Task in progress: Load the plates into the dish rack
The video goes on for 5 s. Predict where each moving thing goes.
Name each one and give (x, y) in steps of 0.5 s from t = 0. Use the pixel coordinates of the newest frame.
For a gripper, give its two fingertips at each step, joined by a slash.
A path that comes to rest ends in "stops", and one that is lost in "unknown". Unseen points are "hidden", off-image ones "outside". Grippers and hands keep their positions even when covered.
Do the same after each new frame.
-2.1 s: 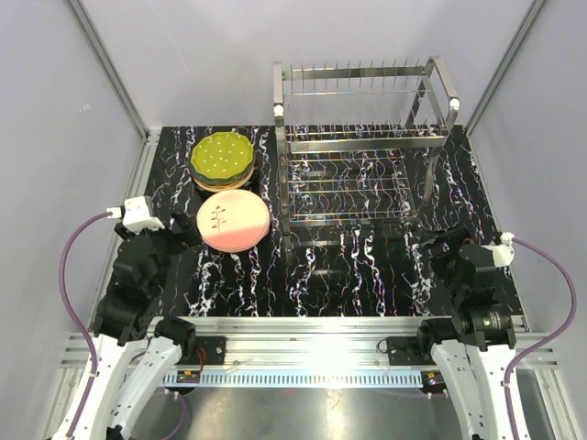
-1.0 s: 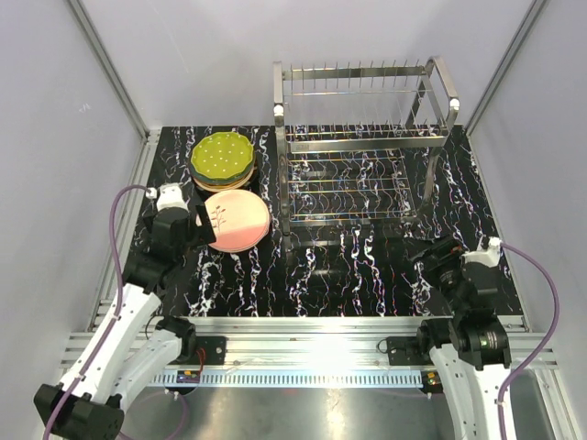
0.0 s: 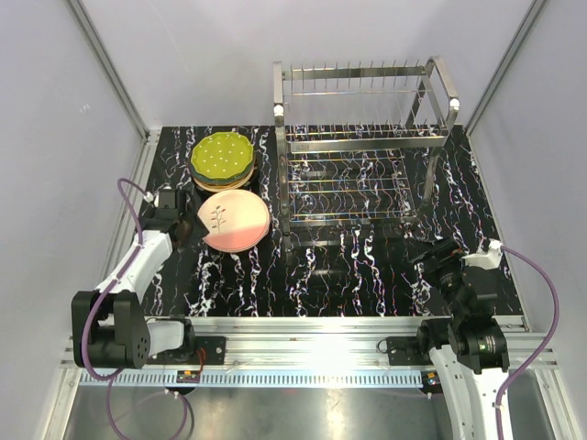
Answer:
robot's left gripper: (192, 242)/(204, 233) (199, 239)/(205, 235) (204, 237)/(204, 237) (200, 233)/(200, 233) (199, 232)/(199, 232) (200, 232)/(200, 232) (200, 232)/(200, 232) (198, 230)/(198, 230) stops
robot's right gripper: (408, 239)/(426, 256) (408, 239)/(426, 256) (409, 239)/(427, 256) (403, 240)/(422, 254) (376, 238)/(396, 241) (367, 190)/(390, 189) (306, 237)/(329, 219) (250, 284)/(268, 254) (220, 269)/(233, 242) (224, 260)/(235, 237) (226, 255)/(235, 235)

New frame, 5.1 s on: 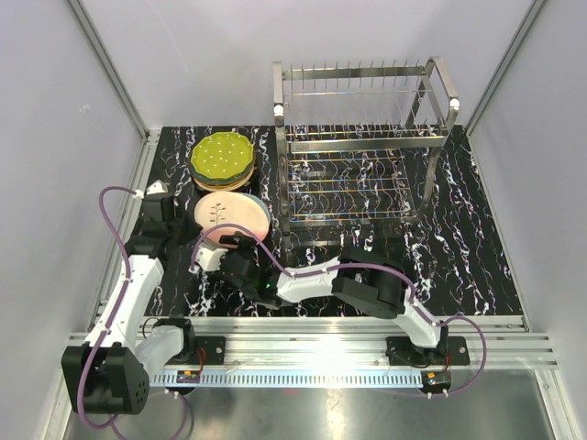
pink and cream plate: (232, 218) (232, 218) (232, 219) (232, 220) (232, 221) (233, 222) (235, 225) (241, 229) (252, 221) (298, 168) (361, 111)
robot's left gripper: (199, 226)/(199, 226) (200, 226)/(200, 226) (200, 221)/(200, 221) (196, 224)/(207, 217) (187, 226)/(208, 210) (185, 226)/(209, 209) (180, 227)/(204, 208) (177, 226)/(200, 207) stops
robot's right gripper: (228, 251)/(237, 232) (227, 242)/(231, 233) (228, 236)/(229, 232) (228, 237)/(229, 234) (227, 238)/(228, 235) (226, 239)/(227, 236) (229, 239)/(230, 235) (232, 245)/(233, 241) (247, 237)/(250, 233) (293, 195)/(298, 191) (391, 92)/(399, 89)

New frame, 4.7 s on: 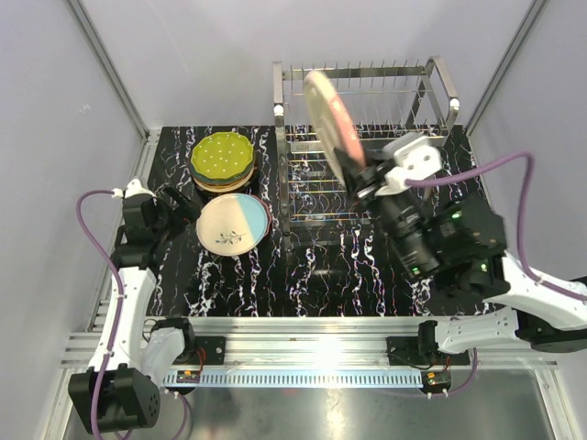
pink and cream plate: (335, 128) (386, 94) (430, 65) (439, 61) (439, 61) (410, 47) (333, 61) (308, 70) (309, 62) (305, 69) (300, 80)
robot's left gripper: (174, 224)/(198, 205) (176, 225)/(199, 206) (179, 226)/(202, 207) (185, 226)/(207, 208) (187, 225)/(209, 207) (189, 224)/(211, 207) stops
robot's right gripper: (338, 145)/(345, 141) (420, 60)/(428, 58) (428, 58)/(435, 57) (440, 50)/(446, 50) (444, 50)/(449, 50) (430, 34)/(435, 34) (313, 56)/(318, 55) (305, 59)/(310, 58) (305, 48)/(310, 48) (292, 57)/(298, 57) (292, 73)/(298, 73)

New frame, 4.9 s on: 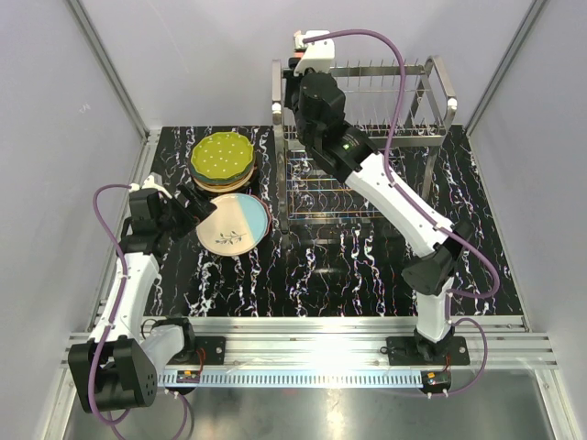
robot's left gripper: (193, 223)/(214, 205) (194, 223)/(215, 205) (194, 223)/(215, 206) (194, 223)/(215, 206) (194, 223)/(215, 206) (194, 224)/(215, 206) (192, 227)/(213, 209) (193, 239)/(214, 221) (193, 247)/(215, 228) (199, 246)/(217, 230) (208, 241)/(210, 239)
robot's right gripper: (292, 73)/(297, 72) (294, 74)/(299, 74) (287, 71)/(298, 71) (284, 71)/(299, 71) (276, 71)/(300, 71) (271, 67)/(312, 67) (300, 101)/(340, 91) (331, 175)/(347, 165) (334, 226)/(346, 218) (336, 236)/(346, 229) (337, 240)/(345, 234)

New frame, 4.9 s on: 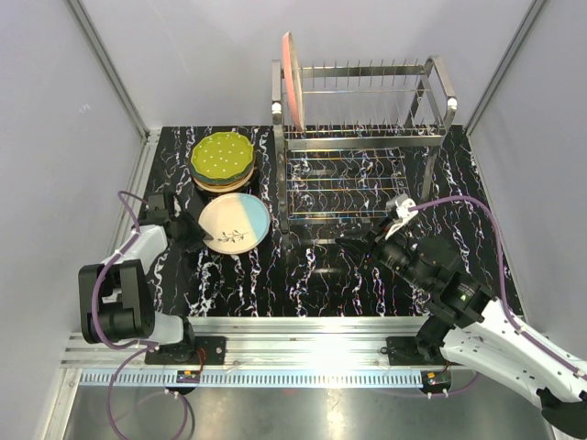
robot's left gripper: (206, 242)/(211, 237) (208, 239)/(208, 238) (203, 232)/(203, 231) (201, 227)/(201, 227) (202, 225)/(202, 225) (206, 223)/(207, 223) (208, 219)/(208, 218) (208, 214)/(208, 213) (203, 218)/(215, 209) (196, 215)/(212, 204) (190, 214)/(208, 202)
robot's right gripper: (337, 239)/(345, 232) (325, 250)/(332, 244) (282, 286)/(294, 272) (240, 285)/(257, 257) (228, 262)/(243, 236) (229, 243)/(241, 222) (230, 236)/(236, 224) (231, 230)/(233, 226) (229, 234)/(230, 230) (232, 238)/(233, 235) (233, 234)/(235, 230)

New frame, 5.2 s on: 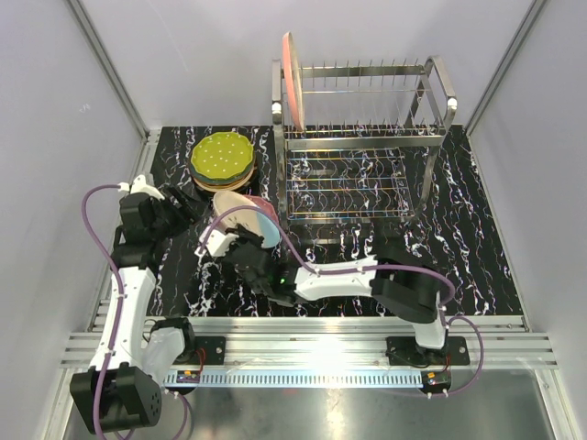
blue and cream plate: (246, 220) (249, 232) (252, 228) (284, 154) (322, 83) (319, 77) (314, 73) (309, 70) (306, 72) (305, 75) (309, 82)
robot's right gripper: (235, 227)/(237, 224) (238, 242)/(241, 237) (243, 238)/(247, 232) (271, 152)/(279, 146) (318, 87)/(327, 83) (333, 40)/(341, 39) (302, 54)/(309, 52) (302, 53)/(308, 52) (301, 41)/(308, 40) (297, 59)/(303, 58) (303, 67)/(309, 66)

